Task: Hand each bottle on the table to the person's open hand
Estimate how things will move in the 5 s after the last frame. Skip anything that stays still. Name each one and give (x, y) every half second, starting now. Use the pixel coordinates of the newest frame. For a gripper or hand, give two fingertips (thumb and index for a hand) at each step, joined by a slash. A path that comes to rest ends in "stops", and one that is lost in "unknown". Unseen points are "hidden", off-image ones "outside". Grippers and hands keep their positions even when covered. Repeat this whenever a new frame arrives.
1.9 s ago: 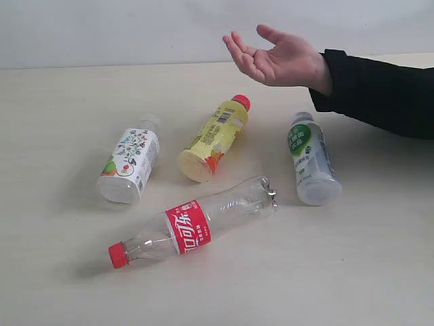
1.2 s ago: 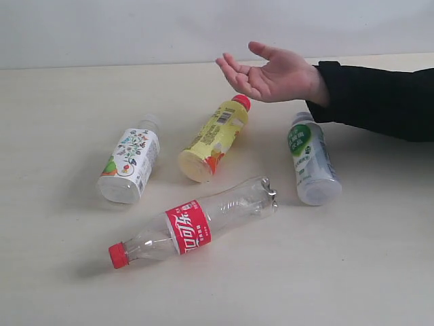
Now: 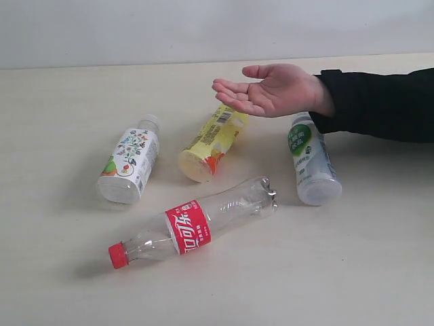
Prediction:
clear cola bottle with red label: (199, 222) (199, 222) (199, 222) (199, 222) (199, 222) (197, 217) (195, 212) (194, 201) (222, 151) (249, 101) (249, 80)
robot's left gripper: outside (112, 170)/(113, 171) (174, 190)/(196, 231) (200, 198)/(220, 245) (201, 213)/(221, 261) (201, 220)/(220, 268) (204, 225)/(218, 261) (196, 201)/(212, 238) (226, 134)/(270, 149) (258, 94)/(307, 92) (247, 90)/(286, 79)

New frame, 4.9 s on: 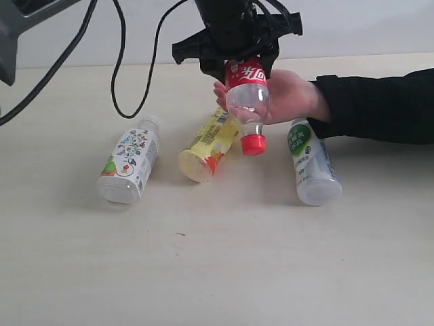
clear cola bottle with red label: (247, 81) (258, 75) (258, 83) (259, 82) (265, 80) (290, 74) (316, 68) hidden hidden hidden hidden
person's hand: (244, 73)/(215, 84) (245, 73)/(216, 82) (246, 73)/(216, 84) (247, 73)/(214, 86) (252, 71)/(216, 86) (271, 64)/(241, 77) (290, 58)/(265, 68) outside outside (282, 48)/(253, 60) (247, 69)/(217, 77)
robot's left gripper: (240, 89)/(281, 81) (254, 80)/(290, 67) (258, 95)/(293, 82) (252, 96)/(300, 79) (247, 78)/(306, 58) (209, 34)/(255, 32) (181, 41)/(224, 52) (139, 99)/(177, 119) (108, 146)/(147, 157) (121, 149)/(159, 156) (128, 156)/(164, 164)

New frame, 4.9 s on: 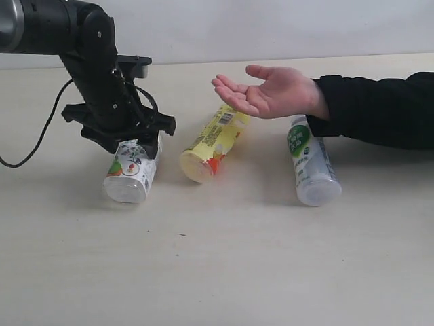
white bottle with fruit-pattern label: (134, 161) (133, 161) (130, 157) (126, 150) (176, 100) (237, 42) (253, 52) (268, 73) (266, 72) stops
person's hand: (247, 69)/(218, 76) (246, 71)/(216, 80) (246, 71)/(216, 81) (246, 70)/(217, 80) (247, 72)/(217, 83) (248, 75)/(218, 86) (249, 75)/(217, 85) (250, 75)/(216, 86) (250, 75)/(219, 86) (251, 75)/(220, 86) (253, 71)/(222, 80)
robot's left gripper: (127, 153)/(163, 160) (130, 161)/(166, 168) (131, 170)/(166, 178) (130, 169)/(163, 177) (152, 118)/(192, 116) (235, 47)/(285, 29) (257, 78)/(302, 60) (271, 91)/(310, 73) (270, 90)/(309, 72) (261, 91)/(313, 69) (257, 78)/(312, 58)

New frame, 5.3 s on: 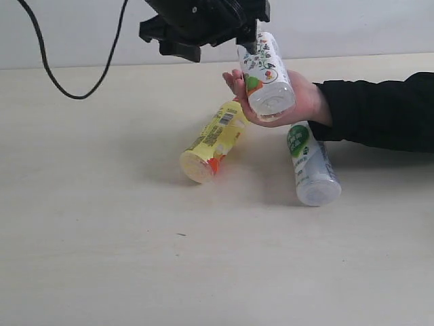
white bottle with fruit-pattern label: (265, 73) (427, 85) hidden hidden hidden hidden hidden hidden hidden hidden hidden
yellow bottle with red cap: (214, 140) (214, 140) (214, 140) (215, 140) (216, 140) (218, 141) (216, 141) (209, 141) (192, 129) (180, 105) (192, 88)
person's hand: (255, 68)/(224, 75) (406, 52)/(401, 82) outside outside outside (404, 98)/(385, 128) (295, 90)/(268, 101) (268, 86)/(239, 94) (267, 86)/(237, 95) (267, 88)/(235, 98) (267, 87)/(235, 98)
robot's left gripper: (215, 63)/(270, 55) (154, 59)/(202, 68) (172, 97)/(215, 111) (213, 116)/(251, 130) (215, 125)/(250, 141) (213, 139)/(246, 157) (208, 149)/(241, 167) (206, 154)/(235, 170) (188, 135)/(218, 152) (161, 112)/(195, 130) (174, 96)/(211, 116)

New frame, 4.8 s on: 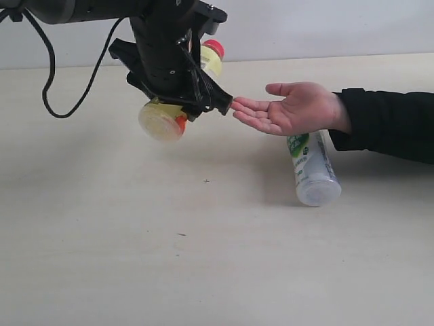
yellow bottle with red cap: (180, 93) (210, 80) (247, 79) (277, 89) (287, 88) (283, 93) hidden hidden hidden hidden hidden
person's hand: (267, 88)/(235, 98) (267, 87)/(235, 98) (268, 87)/(236, 98) (272, 87)/(239, 100) (274, 86)/(244, 99) (274, 87)/(243, 100) outside outside outside outside (274, 46)/(244, 52)
robot's left gripper: (168, 100)/(203, 120) (199, 94)/(237, 110) (238, 96)/(280, 108) (270, 115)/(314, 116) (281, 114)/(325, 112) (273, 113)/(337, 110) (245, 86)/(314, 91) (240, 104)/(242, 105) (93, 120)/(94, 122) (20, 191)/(21, 192) (21, 193)/(21, 195)

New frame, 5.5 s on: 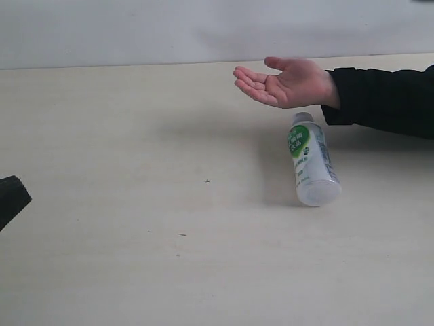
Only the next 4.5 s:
translucent bottle with green label: (313, 160) (313, 160) (313, 160) (314, 160) (326, 158) (330, 146) (302, 97) (280, 57) (276, 54) (274, 58)
person's hand: (265, 60)/(236, 67) (264, 51)/(237, 56) (259, 44)/(232, 48) (258, 44)/(231, 49) (257, 47)/(231, 53) (257, 49)/(231, 56) (258, 50)/(231, 57) (259, 51)/(232, 56) (260, 48)/(235, 49) (264, 48)/(236, 51)
robot's right gripper: outside (346, 151)/(357, 150) (288, 162)/(340, 157) (287, 175)/(332, 172) (286, 181)/(323, 182) (297, 136)/(338, 134) (260, 33)/(297, 36) (257, 66)/(291, 67) (252, 64)/(289, 65) (249, 23)/(296, 24)

